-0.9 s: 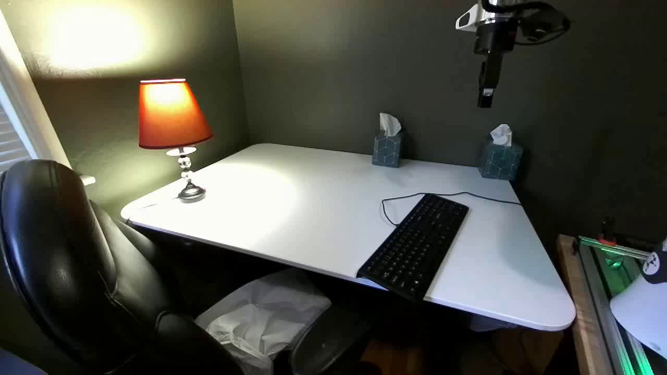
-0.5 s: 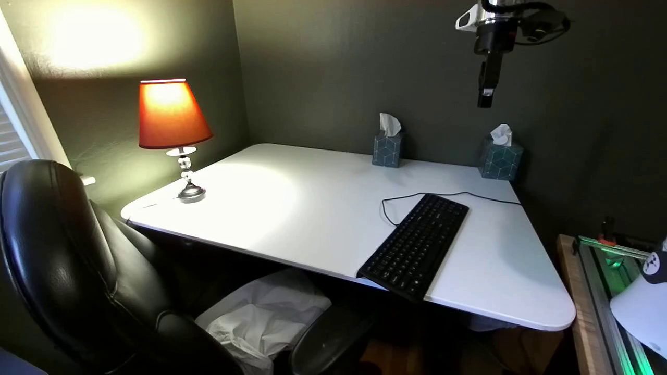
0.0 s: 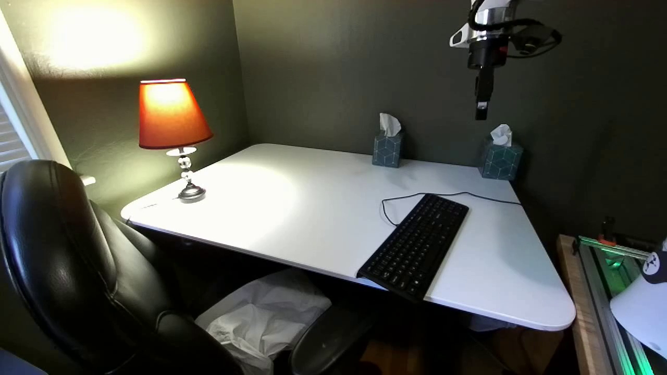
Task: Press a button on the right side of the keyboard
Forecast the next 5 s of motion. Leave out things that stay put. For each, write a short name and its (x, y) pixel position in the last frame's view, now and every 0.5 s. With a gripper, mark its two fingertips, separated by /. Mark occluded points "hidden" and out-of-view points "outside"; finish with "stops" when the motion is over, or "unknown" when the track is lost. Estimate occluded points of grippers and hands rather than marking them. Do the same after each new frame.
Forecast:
gripper: (480, 119)/(482, 121) (473, 142)/(469, 143) (459, 162)/(448, 162) (455, 183)/(441, 183) (449, 197)/(442, 198) (442, 203)/(442, 203) (438, 208)/(438, 208) stops

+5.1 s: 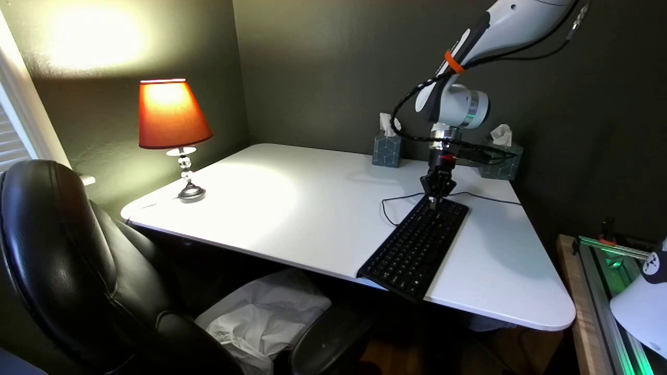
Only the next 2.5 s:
gripper: (435, 211)/(434, 211) (435, 211)/(434, 211) (433, 207)/(433, 207) (440, 198)/(430, 198) (447, 184)/(428, 183) (449, 179)/(431, 179)

